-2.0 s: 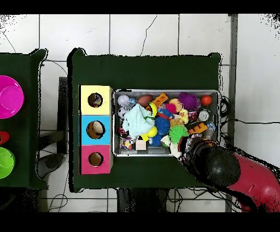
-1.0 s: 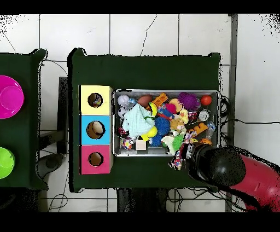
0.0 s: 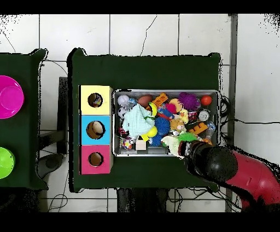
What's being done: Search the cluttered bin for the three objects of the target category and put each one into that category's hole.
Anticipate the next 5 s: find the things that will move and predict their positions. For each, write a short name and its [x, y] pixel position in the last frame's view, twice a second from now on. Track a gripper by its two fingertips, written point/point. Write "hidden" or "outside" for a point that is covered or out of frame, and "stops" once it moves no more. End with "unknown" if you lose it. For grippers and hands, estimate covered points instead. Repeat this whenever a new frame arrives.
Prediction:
multicolored patterned cloth: [199, 145] [199, 146] [200, 146] [201, 146] [203, 146] [204, 145] stops
green spiky ball: [188, 141] [192, 132] stops
gripper: [192, 145]/[192, 145] [192, 142]/[192, 142] [192, 149]/[192, 149] [199, 151]/[199, 151] [198, 149]/[206, 148] [202, 146]/[210, 144] [213, 147]/[213, 147] [213, 149]/[213, 149] [213, 159]/[213, 159] [208, 154]/[214, 155] [218, 138]/[229, 139]

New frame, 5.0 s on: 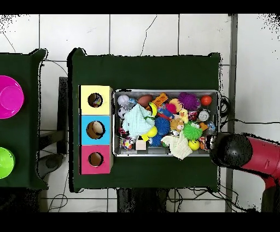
multicolored patterned cloth: [206, 144] [206, 144] [209, 144] [210, 145] [210, 145] [209, 143] [211, 143] [213, 144] [208, 146] stops
gripper: [215, 141]/[225, 141] [218, 143]/[227, 143] [206, 155]/[215, 155] [201, 151]/[209, 150] [198, 149]/[206, 147] [198, 144]/[206, 142] [208, 141]/[217, 139] [211, 142]/[219, 140] [206, 147]/[213, 145] [211, 146]/[211, 146] [209, 155]/[209, 155]

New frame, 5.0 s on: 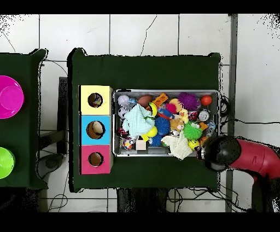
multicolored patterned cloth: [210, 147] [197, 142] [164, 136] [131, 127] [125, 105] [111, 88] [100, 90] [89, 96] [87, 103] [89, 105] [98, 104]
gripper: [209, 155]/[209, 155] [194, 136]/[194, 136] [155, 119]/[155, 119] [133, 106]/[133, 106] [122, 91]/[122, 91] [111, 82]/[111, 82] [101, 80]/[101, 80] [88, 87]/[88, 87] [88, 92]/[88, 92] [91, 95]/[91, 95] [99, 97]/[99, 97]

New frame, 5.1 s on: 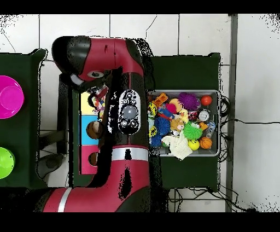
multicolored patterned cloth: [100, 104] [105, 90] [93, 72] [81, 58] [81, 60] [91, 78] [92, 87] [84, 86] [80, 85] [81, 83] [85, 80]
gripper: [102, 95]/[102, 95] [108, 79]/[108, 79] [106, 66]/[106, 66] [94, 56]/[94, 56] [91, 63]/[91, 63] [99, 83]/[99, 83] [99, 90]/[99, 90] [89, 89]/[89, 89] [86, 87]/[86, 87] [87, 85]/[87, 85] [92, 79]/[92, 79]

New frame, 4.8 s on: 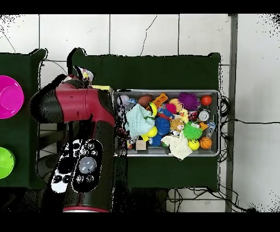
multicolored patterned cloth: [82, 81] [89, 79] [96, 81] [104, 87] [95, 85] [82, 79] [82, 80] [87, 88] [84, 89] [79, 91] [80, 95]
gripper: [88, 80]/[88, 80] [95, 78]/[95, 78] [100, 81]/[100, 81] [109, 88]/[109, 88] [101, 87]/[101, 87] [87, 79]/[87, 79] [87, 81]/[87, 81] [91, 90]/[91, 90] [87, 90]/[87, 90] [81, 94]/[81, 94] [84, 98]/[84, 98]

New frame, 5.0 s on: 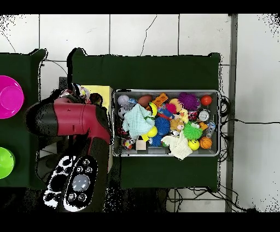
multicolored patterned cloth: [80, 95] [85, 99] [91, 96] [91, 75] [86, 65] [88, 74] [90, 82] [88, 86] [90, 86] [91, 85] [93, 86]
gripper: [84, 98]/[84, 98] [90, 101]/[90, 101] [98, 97]/[98, 97] [98, 75]/[98, 75] [91, 64]/[91, 64] [93, 74]/[93, 74] [95, 85]/[95, 85] [92, 89]/[92, 89] [95, 87]/[95, 87] [96, 85]/[96, 85] [97, 88]/[97, 88]

